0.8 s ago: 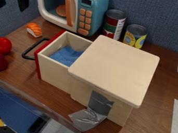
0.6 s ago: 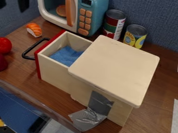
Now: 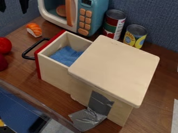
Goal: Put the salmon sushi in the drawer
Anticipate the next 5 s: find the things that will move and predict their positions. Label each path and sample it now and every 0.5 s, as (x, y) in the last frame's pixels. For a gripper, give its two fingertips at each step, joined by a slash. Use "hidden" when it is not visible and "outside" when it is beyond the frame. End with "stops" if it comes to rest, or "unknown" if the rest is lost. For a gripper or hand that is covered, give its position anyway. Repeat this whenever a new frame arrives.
salmon sushi: (34, 30) (34, 30) (34, 30) (34, 30) (33, 29) (30, 28) (28, 26) (40, 31) (53, 35) (65, 39) (64, 42)
black robot gripper: (3, 12)/(24, 14) (4, 20)/(25, 21) (11, 24)/(31, 23) (19, 27)/(37, 25) (23, 29)/(40, 27) (22, 28)/(37, 26) (21, 27)/(34, 26) (33, 31)/(47, 31) (45, 35)/(61, 36) (58, 39)/(74, 41) (57, 42)/(73, 44)

